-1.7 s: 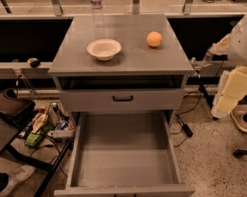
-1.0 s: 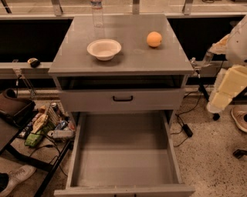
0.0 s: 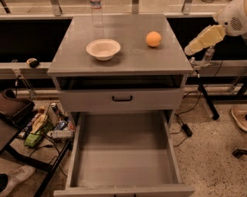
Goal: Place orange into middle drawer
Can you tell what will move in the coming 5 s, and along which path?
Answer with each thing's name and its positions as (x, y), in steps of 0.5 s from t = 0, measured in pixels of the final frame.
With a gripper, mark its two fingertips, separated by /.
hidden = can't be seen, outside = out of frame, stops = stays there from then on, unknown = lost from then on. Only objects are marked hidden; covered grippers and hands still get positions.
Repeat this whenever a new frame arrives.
orange: (154, 39) (154, 39) (154, 39) (154, 39) (154, 39) (154, 39) (151, 39) (148, 37) (152, 28) (162, 26) (172, 24)
robot gripper with yellow fingers: (186, 53)/(188, 49) (175, 49)/(177, 44) (159, 46)/(161, 41) (145, 44)/(148, 39) (141, 43)/(144, 38) (140, 45)/(143, 39) (138, 46)/(141, 39) (139, 44)/(142, 36) (143, 36)/(146, 29) (153, 35)/(156, 28) (162, 34)/(166, 28)

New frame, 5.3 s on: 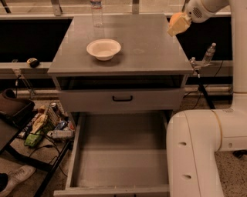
orange: (179, 22) (181, 23) (185, 24) (191, 32) (198, 39) (211, 55) (224, 72) (221, 83) (212, 114) (199, 138) (190, 144)
robot gripper with yellow fingers: (169, 34)/(173, 27) (170, 35)/(175, 28) (174, 37)/(181, 30) (181, 45)/(188, 38) (188, 53)/(195, 45) (203, 69)/(209, 61) (217, 85)/(223, 76) (214, 96)/(220, 87) (205, 125)/(211, 117) (192, 149)/(198, 141) (184, 156)/(188, 147)

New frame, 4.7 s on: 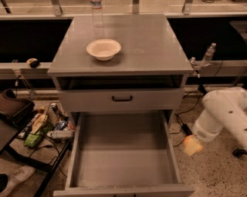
orange: (193, 144) (189, 145) (175, 147) (155, 149) (128, 155) (116, 158) (110, 159) (108, 159) (108, 159) (110, 162) (110, 163)
robot gripper with yellow fingers: (187, 155)/(192, 147) (183, 156)/(186, 147) (169, 158)/(172, 149) (149, 160)/(153, 152) (123, 165)/(128, 157) (111, 167)/(117, 160) (105, 167)/(111, 161) (103, 167)/(110, 161) (103, 167)/(110, 161) (99, 169)/(114, 158) (97, 171)/(115, 158)

